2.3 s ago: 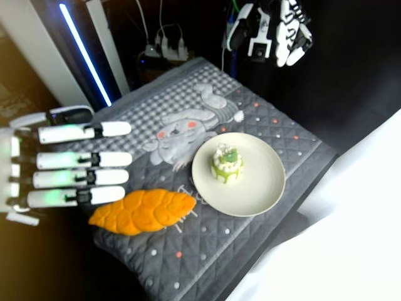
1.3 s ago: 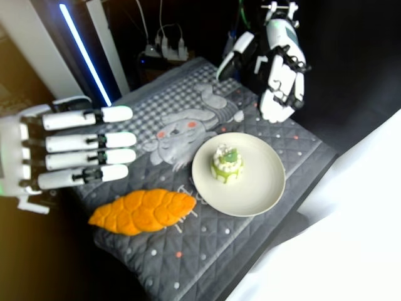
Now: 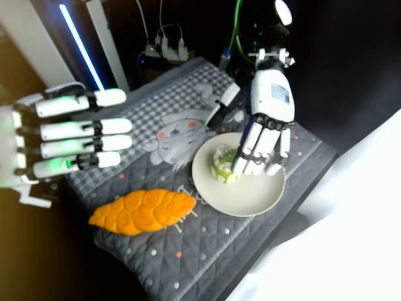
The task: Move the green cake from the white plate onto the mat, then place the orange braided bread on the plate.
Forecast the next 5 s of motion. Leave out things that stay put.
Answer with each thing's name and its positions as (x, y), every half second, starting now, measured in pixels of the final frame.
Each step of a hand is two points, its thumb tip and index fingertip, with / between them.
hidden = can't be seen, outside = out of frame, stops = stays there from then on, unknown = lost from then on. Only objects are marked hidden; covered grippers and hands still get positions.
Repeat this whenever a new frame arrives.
green cake: (227, 164) (227, 164) (227, 160) (229, 150) (220, 121) (197, 99) (184, 95) (181, 97) (180, 99) (177, 95) (179, 94)
white plate: (239, 174) (239, 174) (238, 172) (236, 167) stops
left robot hand: (85, 92)/(125, 96) (86, 92)/(128, 96) (86, 92)/(129, 97) (86, 93)/(128, 99) (88, 91)/(129, 98) (88, 91)/(129, 98) (90, 90)/(130, 98) (92, 89)/(132, 98) (93, 89)/(133, 99) (89, 92)/(130, 100) (87, 99)/(128, 104)
right robot hand: (208, 126)/(236, 173) (207, 134)/(234, 181) (209, 140)/(233, 182) (215, 143)/(236, 171) (211, 117)/(223, 137) (189, 92)/(192, 112) (176, 88)/(175, 108) (174, 90)/(171, 109) (171, 92)/(164, 118) (167, 87)/(167, 106) (165, 82)/(161, 102)

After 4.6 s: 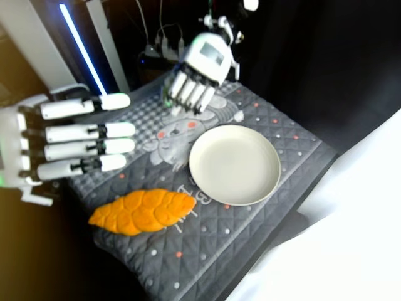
green cake: (177, 94) (179, 93) (179, 108) stops
orange braided bread: (142, 211) (142, 211) (142, 211) (142, 211) (142, 211) (142, 211) (142, 211) (143, 211) (143, 212) (151, 199) (164, 177)
left robot hand: (88, 93)/(130, 100) (87, 100)/(128, 105) (88, 100)/(128, 104) (93, 124)/(132, 134) (93, 148)/(137, 181) (114, 155)/(168, 183) (130, 162)/(189, 187) (128, 175)/(185, 205) (125, 189)/(183, 215) (134, 182)/(184, 200) (152, 160)/(188, 168)
right robot hand: (167, 86)/(169, 102) (164, 81)/(159, 102) (163, 83)/(155, 105) (191, 76)/(195, 98) (209, 66)/(245, 80) (212, 64)/(255, 72) (214, 63)/(257, 65) (215, 58)/(261, 56) (212, 53)/(262, 51) (212, 51)/(263, 48) (213, 52)/(264, 47)

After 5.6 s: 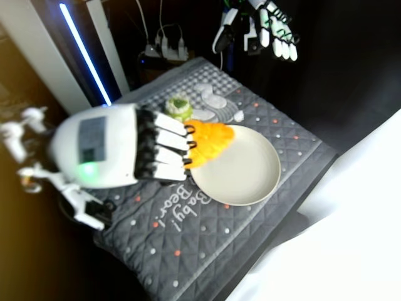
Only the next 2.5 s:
orange braided bread: (180, 150) (206, 146) (221, 144) (231, 155) (224, 194) (223, 197)
left robot hand: (172, 133)/(194, 130) (196, 131)/(220, 126) (207, 131)/(234, 128) (217, 139)/(256, 140) (203, 151)/(284, 154) (201, 135)/(275, 132)
right robot hand: (215, 53)/(265, 46) (208, 54)/(258, 52) (203, 51)/(251, 48) (200, 50)/(246, 46) (196, 51)/(244, 49) (199, 49)/(247, 47)

